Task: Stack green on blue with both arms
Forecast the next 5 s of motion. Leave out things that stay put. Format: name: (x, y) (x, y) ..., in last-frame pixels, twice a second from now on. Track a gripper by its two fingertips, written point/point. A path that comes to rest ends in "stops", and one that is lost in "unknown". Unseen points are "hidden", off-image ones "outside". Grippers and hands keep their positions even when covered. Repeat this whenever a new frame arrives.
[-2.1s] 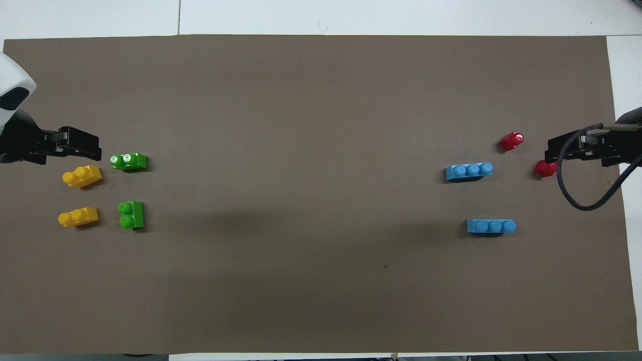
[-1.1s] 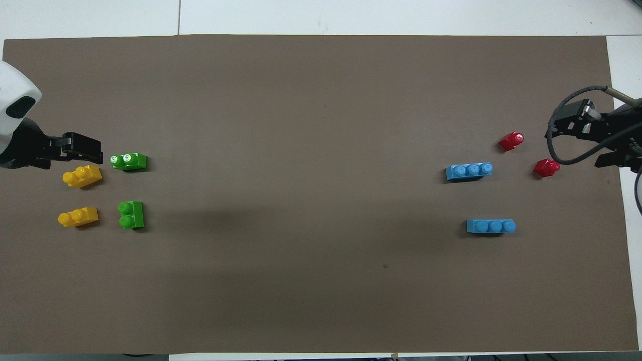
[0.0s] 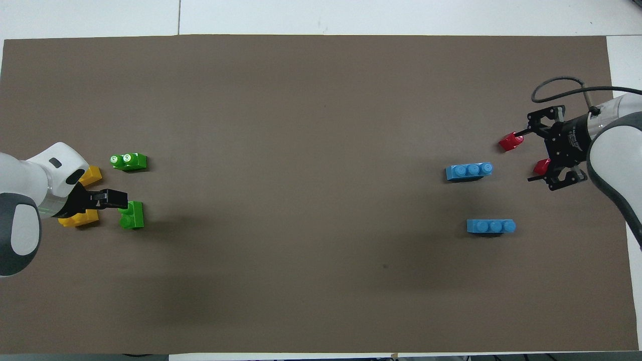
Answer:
green brick: (131, 215) (131, 215) (131, 215) (131, 215) (133, 213) (135, 211) (117, 200) (114, 201) (124, 199) (133, 196) (165, 189)
long blue brick: (468, 171) (468, 171) (468, 171) (468, 171) (468, 171) (468, 171) (468, 171) (462, 159) (394, 166) (315, 189) (307, 195)
robot's left gripper: (121, 203)/(81, 207) (134, 215)/(97, 219) (139, 215)/(106, 218) (140, 214)/(110, 217) (134, 215)/(121, 217) (139, 211)/(125, 214) (122, 196)/(108, 200) (119, 195)/(104, 202) (131, 188)/(118, 198) (136, 186)/(125, 198) (147, 181)/(140, 196)
robot's right gripper: (529, 177)/(516, 137) (515, 183)/(504, 146) (504, 189)/(494, 153) (494, 190)/(486, 155) (486, 187)/(478, 153) (481, 186)/(474, 153) (476, 180)/(473, 160) (469, 167)/(467, 154) (399, 156)/(398, 143) (321, 197)/(320, 183) (315, 202)/(315, 189)

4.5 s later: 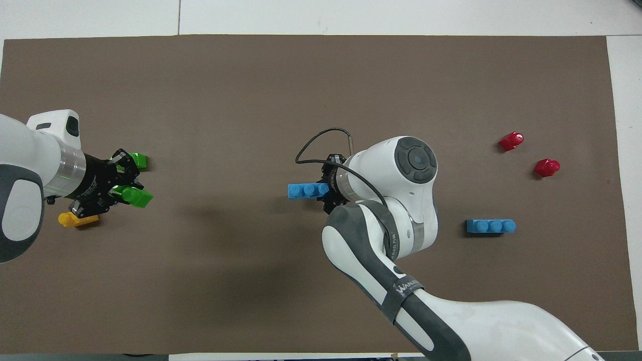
green brick: (133, 196) (168, 189) (202, 183) (249, 182) (281, 188) (295, 199) hidden hidden hidden hidden (301, 198)
robot's left gripper: (137, 185)/(126, 198) (149, 181)/(143, 196) (198, 174)/(197, 190) (245, 174)/(247, 188) (280, 181)/(282, 195) (294, 188)/(295, 202) (294, 188)/(295, 202) (298, 191)/(299, 204) (297, 195)/(297, 209) (294, 193)/(294, 212) (262, 161)/(265, 199)
robot's right gripper: (319, 199)/(318, 185) (315, 202)/(315, 189) (311, 208)/(311, 195) (315, 210)/(314, 198) stops

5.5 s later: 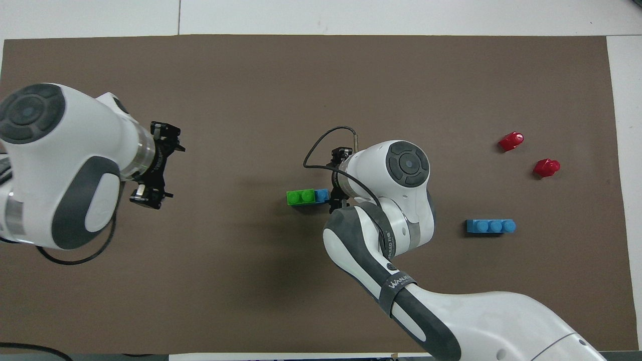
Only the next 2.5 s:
robot's left gripper: (177, 150)/(167, 192) (69, 154)/(40, 194) (81, 180)/(36, 207) (98, 188)/(50, 210) (72, 191)/(15, 201) (94, 177)/(38, 182)
robot's right gripper: (327, 200)/(328, 167) (359, 173)/(360, 132) (427, 155)/(405, 116) (528, 153)/(485, 132) (587, 162)/(535, 154) (599, 165)/(545, 159)

